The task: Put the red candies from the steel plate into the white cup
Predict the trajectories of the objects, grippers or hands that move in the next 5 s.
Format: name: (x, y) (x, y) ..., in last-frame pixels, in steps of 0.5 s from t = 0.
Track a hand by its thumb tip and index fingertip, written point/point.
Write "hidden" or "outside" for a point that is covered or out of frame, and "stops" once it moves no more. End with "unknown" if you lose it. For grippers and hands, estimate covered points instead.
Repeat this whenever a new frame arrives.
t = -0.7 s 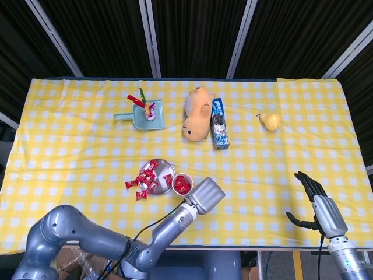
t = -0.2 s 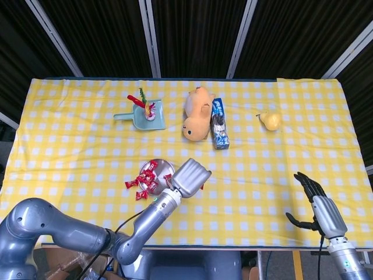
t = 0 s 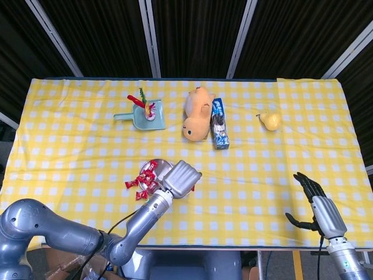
red wrapped candy: (192, 186) (186, 186) stops
red wrapped candy: (142, 195) (142, 195) (142, 195) (142, 195) (142, 195) (142, 195) (143, 198) (143, 199) hidden (180, 179) (181, 180)
left robot hand: (191, 187)/(198, 177) (181, 189)/(194, 168) (155, 193)/(167, 166) (134, 202)/(141, 178) (132, 205)/(138, 187) (135, 204)/(139, 189) (139, 204)/(143, 192) (141, 199)/(145, 188) (154, 188)/(158, 175) (177, 186)/(182, 172) (171, 189)/(179, 169)

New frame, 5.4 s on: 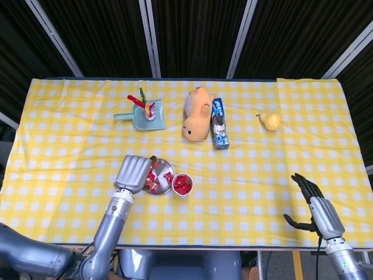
red wrapped candy: hidden (132, 184) (132, 184) (132, 184) (134, 184) (138, 177) (182, 181) (186, 184) (184, 185) stops
left robot hand: (148, 188)/(156, 163) (124, 192)/(126, 175) (123, 192)/(125, 176) (130, 190)/(132, 177) (133, 188)/(135, 178) (139, 183)/(142, 171) (180, 190)/(184, 177) (183, 190)/(188, 175) (177, 190)/(184, 167) (138, 184)/(143, 158) (94, 192)/(96, 161)

